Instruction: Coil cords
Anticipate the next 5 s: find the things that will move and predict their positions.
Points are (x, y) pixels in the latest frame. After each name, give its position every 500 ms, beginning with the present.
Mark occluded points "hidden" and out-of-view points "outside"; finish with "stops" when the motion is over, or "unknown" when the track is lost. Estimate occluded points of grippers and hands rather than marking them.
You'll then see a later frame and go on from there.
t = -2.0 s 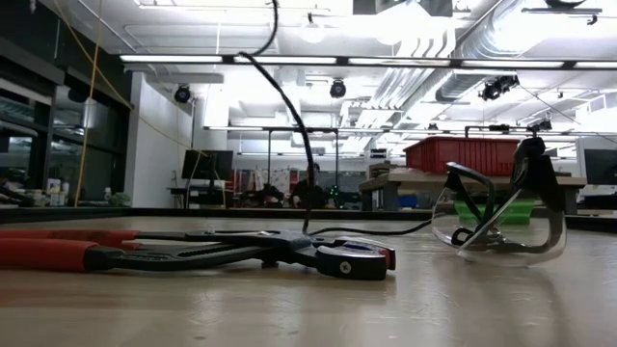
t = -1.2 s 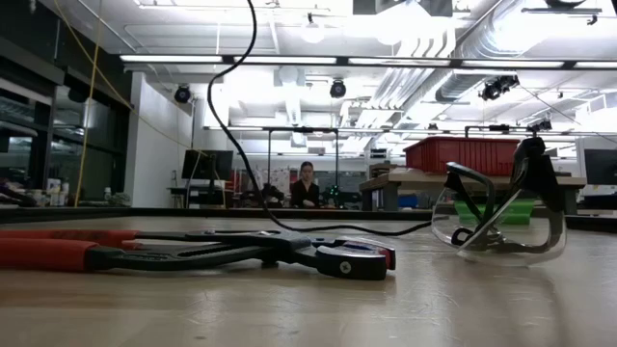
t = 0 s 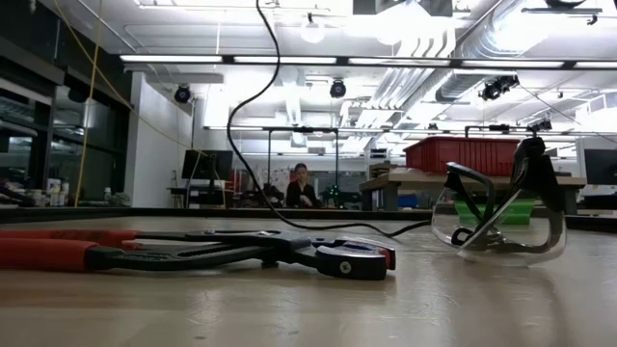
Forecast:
black cord: (237, 150) (245, 147) (278, 140) (274, 139) (264, 138) (264, 139) (264, 141) (258, 145) (256, 135) (267, 132) (278, 124)

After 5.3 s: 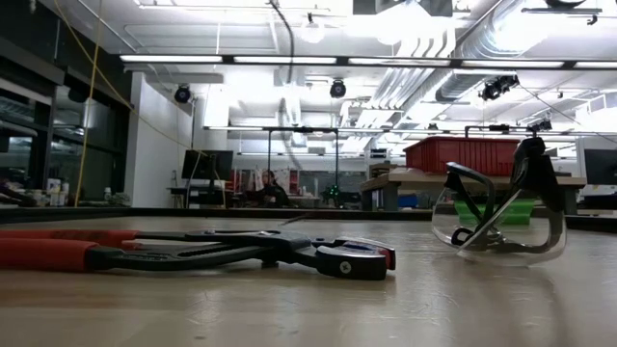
black cord: (285, 120) (281, 120) (345, 140) (330, 136) (317, 144) (295, 127) (220, 115) (227, 113) (261, 112) (261, 108) (262, 105)

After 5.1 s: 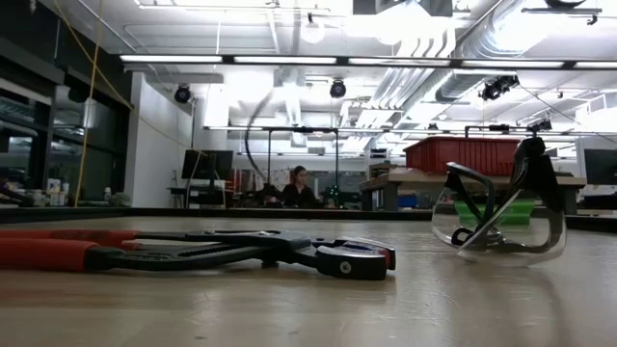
black cord: (262, 104) (274, 109) (286, 114) (298, 119) (306, 112) (313, 105) (305, 100) (272, 95) (267, 84) (276, 85) (281, 94)

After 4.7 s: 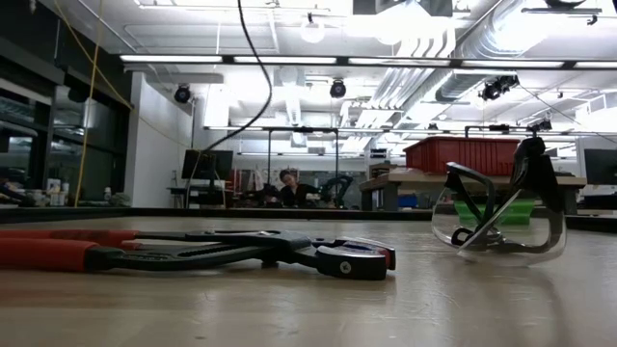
black cord: (271, 90) (287, 98) (286, 104) (288, 100) (279, 81) (264, 64) (274, 64) (263, 67) (271, 66) (228, 56) (183, 47)

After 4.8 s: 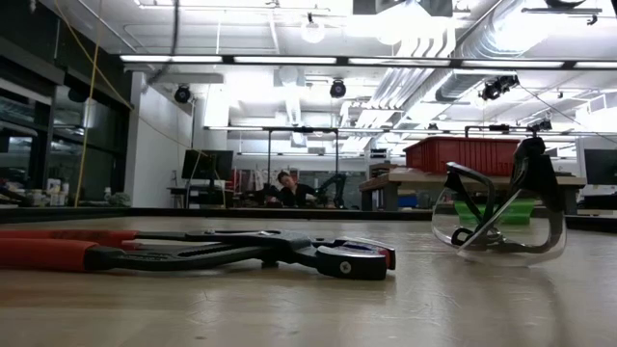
black cord: (174, 46) (195, 48) hidden hidden (240, 92) (310, 89) (290, 83) (284, 81) (288, 80) (280, 89) (318, 83)

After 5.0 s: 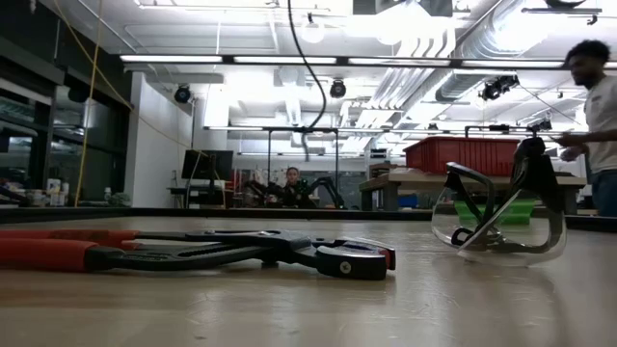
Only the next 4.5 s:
black cord: (318, 83) (305, 81) (296, 77) (292, 73) (296, 75) (292, 87) (303, 93) (303, 100) (304, 89) (253, 77)

